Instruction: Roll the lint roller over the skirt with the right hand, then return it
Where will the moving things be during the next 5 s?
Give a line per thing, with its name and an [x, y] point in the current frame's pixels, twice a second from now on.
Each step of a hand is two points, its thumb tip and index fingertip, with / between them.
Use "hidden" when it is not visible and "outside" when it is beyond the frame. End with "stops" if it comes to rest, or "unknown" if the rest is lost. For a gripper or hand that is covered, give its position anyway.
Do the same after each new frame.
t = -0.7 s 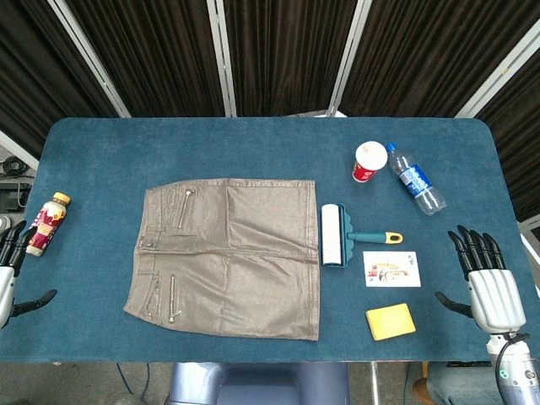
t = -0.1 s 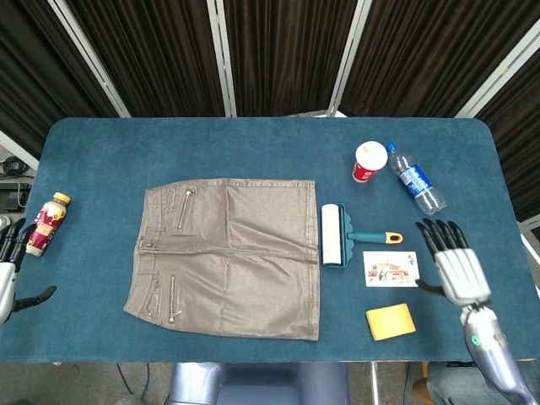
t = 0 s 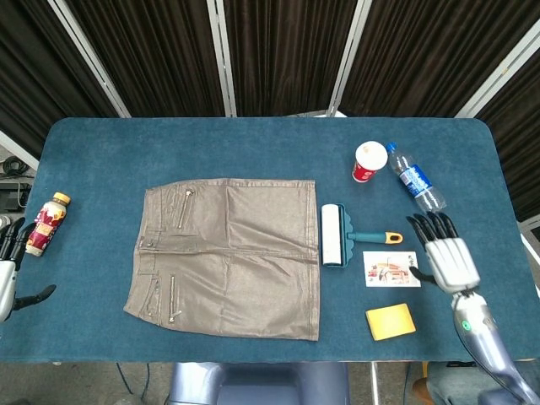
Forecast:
teal lint roller: [349, 236] [349, 236] [349, 236] [349, 234] [328, 240] [303, 248] [252, 290] [275, 267] [314, 242] [270, 285] [259, 291]
right robot hand: [410, 267]/[407, 217] [384, 245]/[375, 210] [373, 245]/[361, 215] [370, 240]/[360, 222] [352, 242]/[341, 226] [329, 246]/[317, 230] [270, 282]/[257, 267] [289, 263]/[279, 250] [330, 240]/[321, 225] [282, 278]/[273, 266] [268, 283]/[259, 271]

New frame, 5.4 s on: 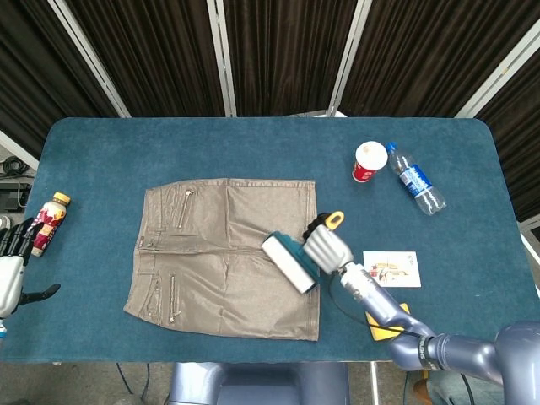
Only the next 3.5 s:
teal lint roller: [300, 253] [300, 254] [262, 300] [273, 283] [331, 246] [355, 237] stops
right robot hand: [313, 250]/[304, 236] [312, 251]/[303, 237] [272, 292]/[262, 280] [283, 276]/[274, 263] [345, 245]/[337, 230] [371, 236]/[364, 214] [393, 249]/[390, 212] [429, 271]/[432, 218]

